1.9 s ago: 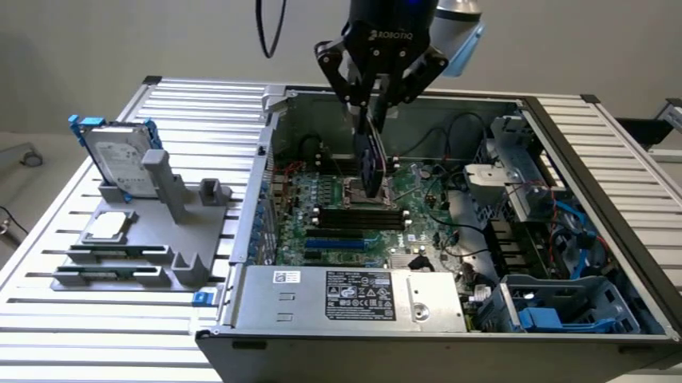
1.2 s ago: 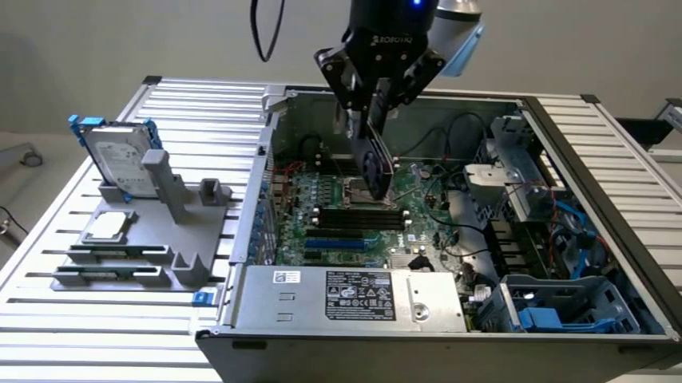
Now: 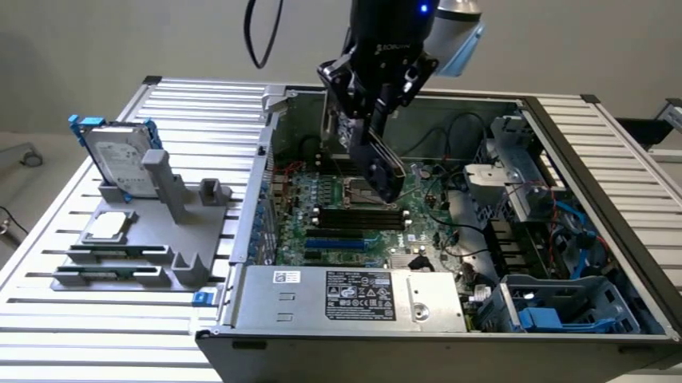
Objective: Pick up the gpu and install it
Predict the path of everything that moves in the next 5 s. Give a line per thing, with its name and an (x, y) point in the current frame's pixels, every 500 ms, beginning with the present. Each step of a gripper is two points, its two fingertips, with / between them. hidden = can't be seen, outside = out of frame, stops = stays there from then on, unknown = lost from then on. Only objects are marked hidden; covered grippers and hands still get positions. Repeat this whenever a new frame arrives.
gripper: (371, 136)/(360, 139) (371, 138)/(360, 142) (371, 140)/(361, 145) (371, 142)/(362, 147) (370, 144)/(363, 150) (370, 146)/(364, 153) (370, 148)/(365, 155) (370, 150)/(366, 157) stops

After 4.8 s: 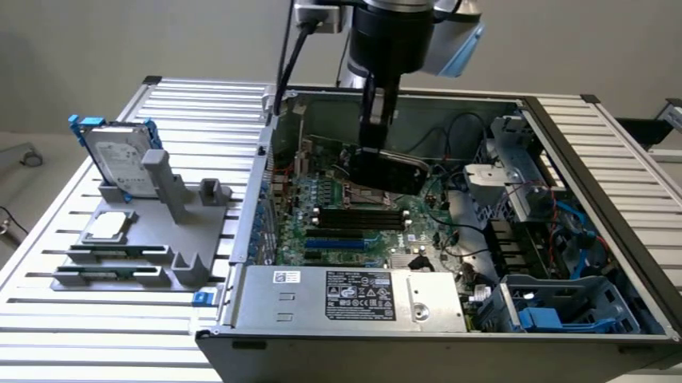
graphics card: (363, 163) (362, 166) (362, 170) (361, 173) (360, 176) (360, 176) (358, 178) (356, 183) (354, 191) (353, 199) (351, 207)
gripper: (369, 153)/(368, 161) (369, 153)/(368, 162) (367, 157)/(367, 165) (366, 162)/(367, 171) (366, 163)/(366, 172) (366, 163)/(366, 172) (363, 165)/(364, 174) (361, 171)/(361, 180) (360, 179)/(360, 188) (359, 187)/(359, 196) (356, 194)/(357, 204)

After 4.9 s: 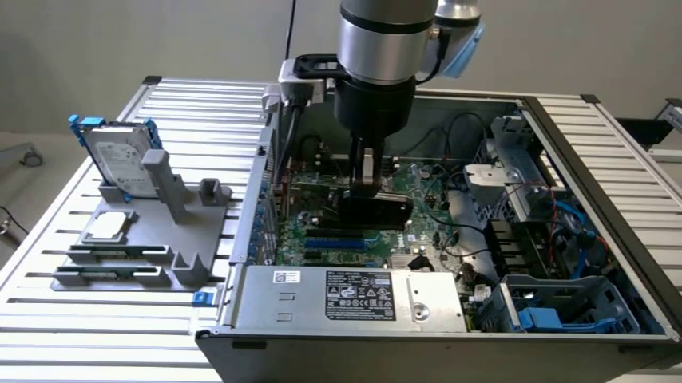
graphics card: (352, 206) (350, 208) (349, 209) (348, 210) (346, 212) (343, 216) (342, 219) (340, 220) stops
gripper: (357, 193)/(357, 202) (356, 196)/(356, 206) (354, 199)/(354, 208) (353, 200)/(353, 210) (350, 203)/(350, 212) (347, 206)/(347, 215) (345, 209)/(345, 219) (344, 211)/(344, 220) stops

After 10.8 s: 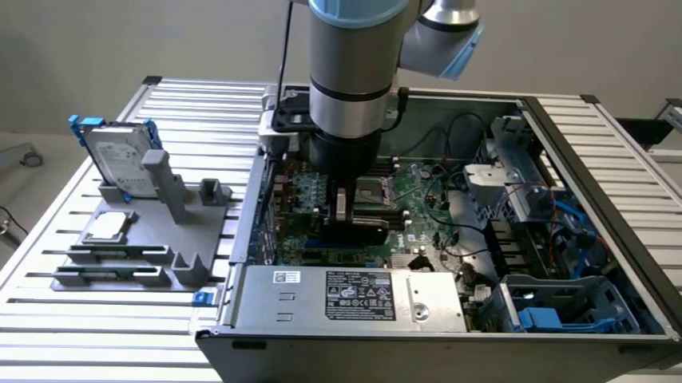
gripper: (337, 219)/(337, 228) (336, 219)/(336, 228) (335, 219)/(335, 228) (335, 219)/(335, 229) (334, 220)/(335, 229) (334, 220)/(334, 230) (334, 221)/(334, 230) (334, 219)/(334, 231) (333, 211)/(333, 229) (333, 203)/(333, 220) (333, 202)/(333, 211)

